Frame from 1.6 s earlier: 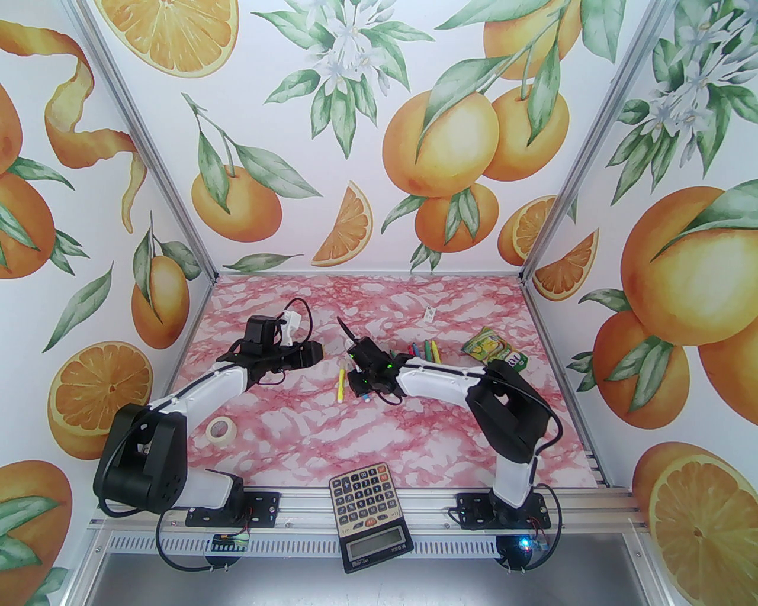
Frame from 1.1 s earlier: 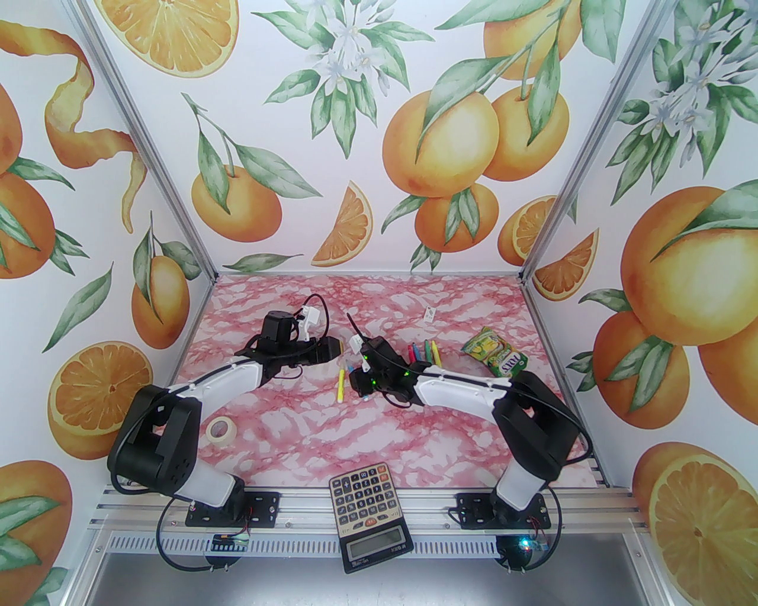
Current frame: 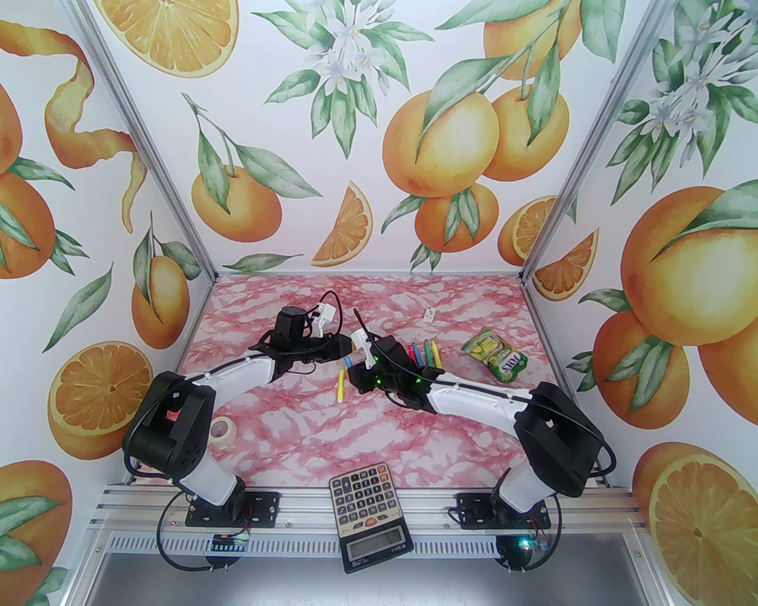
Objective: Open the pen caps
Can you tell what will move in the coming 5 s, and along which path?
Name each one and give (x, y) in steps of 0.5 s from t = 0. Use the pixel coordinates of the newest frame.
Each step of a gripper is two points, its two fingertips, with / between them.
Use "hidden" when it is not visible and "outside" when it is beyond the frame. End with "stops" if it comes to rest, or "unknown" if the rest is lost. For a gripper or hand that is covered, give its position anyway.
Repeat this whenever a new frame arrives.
blue highlighter: (353, 370) (354, 369) (356, 367) (357, 367) (359, 370) (365, 377) (369, 371) (373, 373) stops
left gripper: (349, 343)/(349, 353) (350, 343)/(350, 351) (350, 343)/(350, 349) (350, 342)/(350, 347) (346, 336)/(346, 341) (335, 326)/(336, 331) (339, 341)/(339, 345) (339, 352)/(338, 357) (339, 359)/(338, 364) stops
right gripper: (352, 375)/(358, 373) (353, 375)/(359, 372) (355, 374)/(361, 372) (356, 374)/(362, 372) (358, 377)/(364, 375) (363, 384)/(369, 382) (368, 378)/(374, 375) (370, 378)/(376, 375) stops

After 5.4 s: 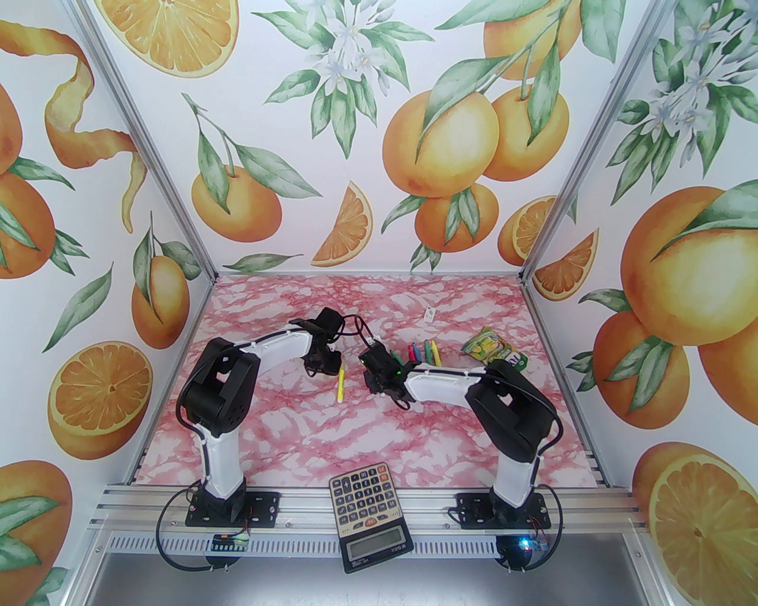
left gripper: (340, 360)/(338, 369) (336, 348)/(335, 357) (309, 344)/(308, 354) (293, 348)/(293, 358) (293, 351)/(293, 361) (295, 353)/(295, 362) (298, 352)/(298, 362) (312, 354)/(312, 363) (326, 350)/(326, 360) (335, 347)/(335, 356) (338, 346)/(338, 355)
right gripper: (372, 379)/(381, 376) (363, 378)/(373, 374) (344, 377)/(354, 373) (336, 380)/(346, 378) (337, 383)/(346, 381) (340, 385)/(348, 382) (345, 384)/(350, 382) (349, 385)/(355, 383) (347, 383)/(353, 380) (343, 380)/(349, 377) (341, 379)/(347, 376)

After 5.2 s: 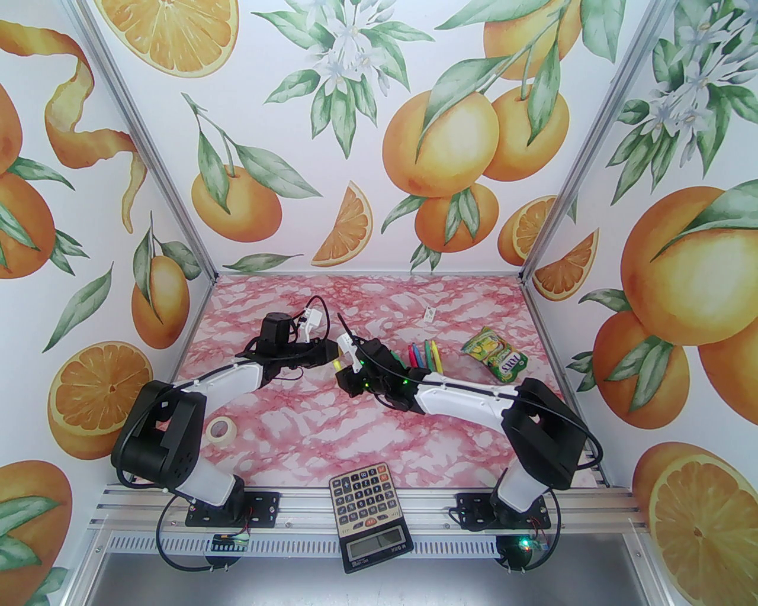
yellow highlighter: (342, 374) (344, 374) (345, 373) (346, 373) (349, 374) (353, 375) (360, 376) (366, 377) stops
left gripper: (338, 346)/(338, 355) (338, 347)/(338, 355) (340, 348)/(339, 354) (341, 348)/(340, 353) (341, 348)/(340, 353) (339, 346)/(338, 351) (336, 344)/(336, 349) (333, 341)/(333, 346) (341, 353)/(340, 358) (348, 365)/(347, 369) (349, 368)/(348, 373)
right gripper: (341, 379)/(347, 376) (341, 379)/(347, 376) (343, 379)/(349, 376) (345, 379)/(351, 377) (347, 380)/(353, 377) (352, 381)/(358, 378) (359, 382)/(365, 380) (365, 383)/(371, 381) stops

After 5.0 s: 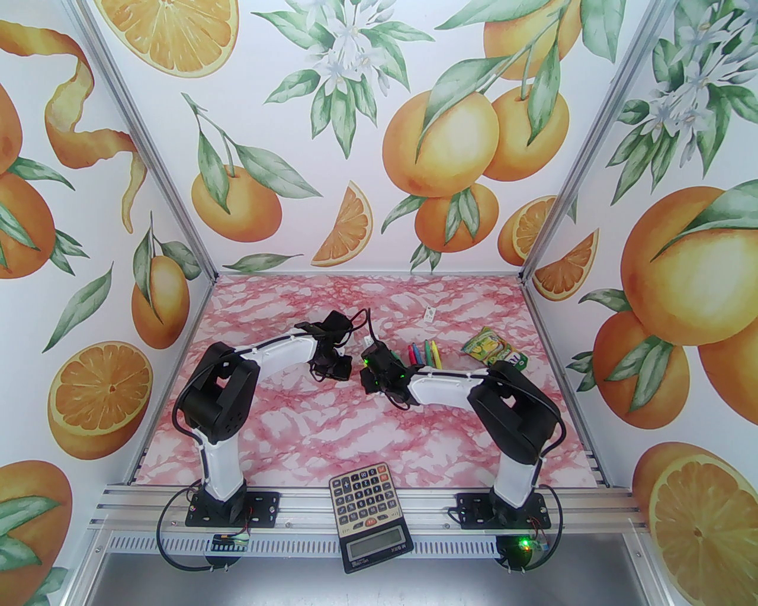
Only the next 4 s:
left gripper: (349, 368)/(348, 373) (351, 367)/(348, 375) (335, 361)/(334, 370) (320, 356)/(319, 365) (304, 350)/(304, 360) (277, 344)/(282, 349) (265, 337)/(273, 341) (274, 341)/(282, 343) (276, 342)/(284, 344)
right gripper: (367, 380)/(373, 378) (366, 381)/(374, 378) (364, 378)/(372, 374) (361, 374)/(370, 370) (359, 370)/(368, 366) (407, 349)/(415, 344) (452, 337)/(459, 332) (453, 344)/(461, 339) (451, 346)/(459, 341)

